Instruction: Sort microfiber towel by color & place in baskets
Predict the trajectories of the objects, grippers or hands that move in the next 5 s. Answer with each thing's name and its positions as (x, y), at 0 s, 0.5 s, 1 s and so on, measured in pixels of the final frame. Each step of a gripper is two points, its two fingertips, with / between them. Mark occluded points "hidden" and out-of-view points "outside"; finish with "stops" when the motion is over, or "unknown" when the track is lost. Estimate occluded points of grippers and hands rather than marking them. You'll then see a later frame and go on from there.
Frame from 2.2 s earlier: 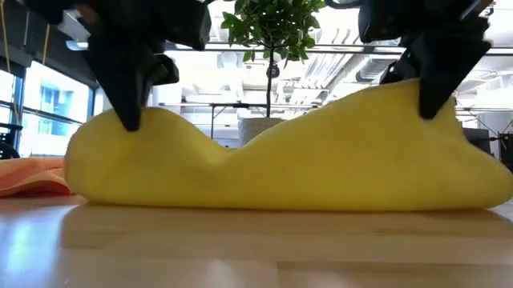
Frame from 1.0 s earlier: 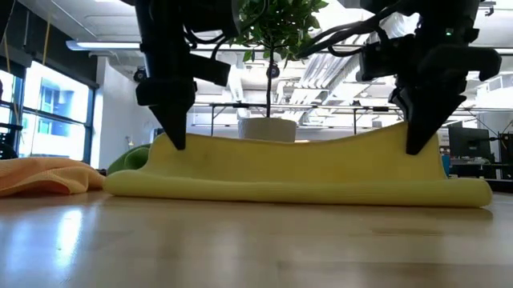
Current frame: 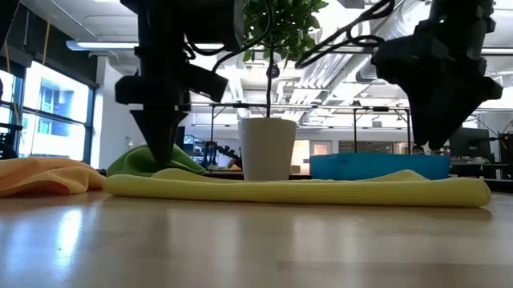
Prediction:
yellow microfiber towel: (298, 190) (297, 190) (273, 191) (266, 192) (261, 192) (260, 192) (255, 192) (262, 192) (324, 185) (393, 174) (398, 172)
robot's left gripper: (167, 155)/(164, 157) (160, 180)/(155, 184) (136, 187)/(130, 189) (162, 149)/(159, 149) (155, 150)/(151, 149) (156, 152)/(153, 152) (157, 152)/(155, 153) (151, 152)/(150, 152) (146, 151)/(144, 151) (136, 140)/(133, 140) (150, 66)/(149, 58)
robot's right gripper: (421, 144)/(434, 148) (440, 176)/(456, 177) (451, 173)/(463, 169) (417, 199)/(431, 201) (422, 177)/(435, 180) (400, 190)/(413, 199) (379, 192)/(385, 197) (387, 198)/(388, 198) (451, 175)/(451, 175) (466, 105)/(466, 105) (418, 132)/(418, 132)

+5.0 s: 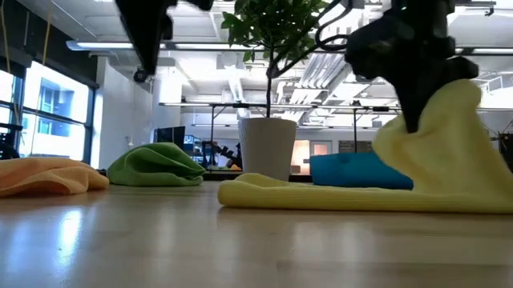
yellow microfiber towel: (398, 172) (362, 174) (325, 178) (313, 181) (308, 190) (308, 190) (304, 191) (298, 191) (309, 188) (332, 143) (383, 120)
robot's left gripper: (150, 66)/(149, 58) outside outside outside outside outside outside outside outside outside outside
robot's right gripper: (418, 132)/(418, 132) (332, 138)/(332, 138) (277, 147)/(277, 147) (249, 145)/(260, 149) (268, 126)/(282, 132) (296, 177)/(300, 175) (296, 219)/(300, 212) (294, 229)/(296, 227) (300, 192)/(300, 192) (333, 107)/(333, 107) (381, 79)/(381, 79)

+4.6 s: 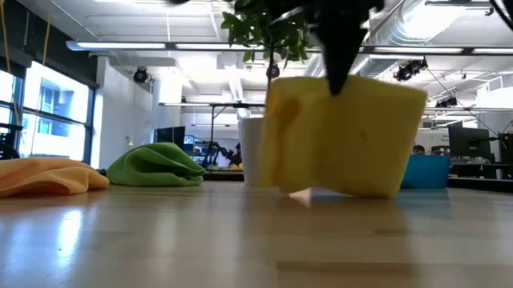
yellow microfiber towel: (338, 134) (394, 116) (381, 130) (367, 145) (354, 159) (357, 160) (369, 161) (373, 163) (374, 165) (377, 167) (379, 168)
robot's left gripper: outside outside outside (181, 2)/outside stops
robot's right gripper: (339, 92)/(339, 92) (383, 85)/(383, 85) (372, 97)/(372, 97) (354, 99)/(354, 99) (352, 143)/(352, 143) (361, 148)/(361, 148) (369, 148)/(368, 148) (391, 148)/(386, 148) (390, 147)/(390, 149) (413, 178)/(412, 176) (406, 156)/(408, 155)

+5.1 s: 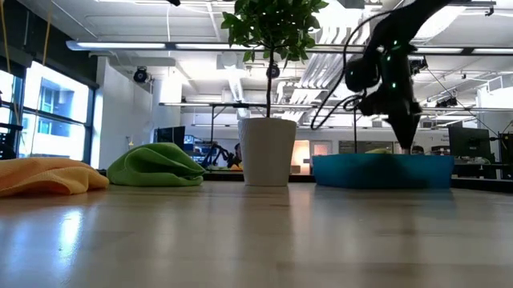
green microfiber towel: hidden hidden hidden hidden hidden (495, 198) (467, 188) (461, 186) (448, 194) (394, 191) (369, 189)
robot's left gripper: (180, 1)/outside (181, 1)/outside outside outside outside outside outside outside outside outside outside
robot's right gripper: (406, 149)/(409, 148) (437, 126)/(444, 129) outside outside outside (489, 211)/(511, 221) (356, 126)/(369, 140) (477, 109)/(487, 124) (499, 197)/(508, 201) (337, 145)/(351, 153) (476, 112)/(487, 108)

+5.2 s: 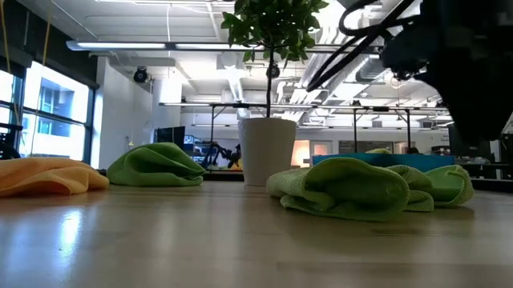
green microfiber towel: (369, 189) (369, 189) (369, 184) (369, 175) (371, 157) (388, 112) (417, 113) (419, 119) (418, 124) (403, 126) (389, 127)
robot's left gripper: outside outside outside (189, 5)/outside outside outside outside outside outside outside outside
robot's right gripper: (476, 139)/(495, 135) (433, 173)/(462, 176) (458, 182)/(487, 183) (469, 188)/(470, 188) (420, 74)/(420, 74) outside outside outside outside outside outside

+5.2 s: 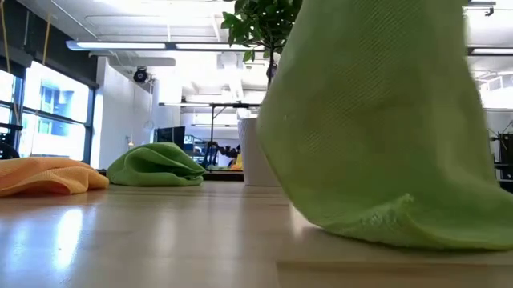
green microfiber towel: (383, 128) (396, 123) (378, 126) (385, 121) (399, 114) (388, 110) (351, 112) (301, 104) (273, 88) (267, 90) (277, 100)
robot's left gripper: outside outside outside outside outside (285, 4)/outside (237, 33)/(237, 33) outside (220, 5)/(220, 5) (222, 18)/(222, 18) (207, 54)/(207, 54)
robot's right gripper: outside outside outside outside outside outside outside outside outside (331, 9)/(331, 9) (349, 33)/(349, 33)

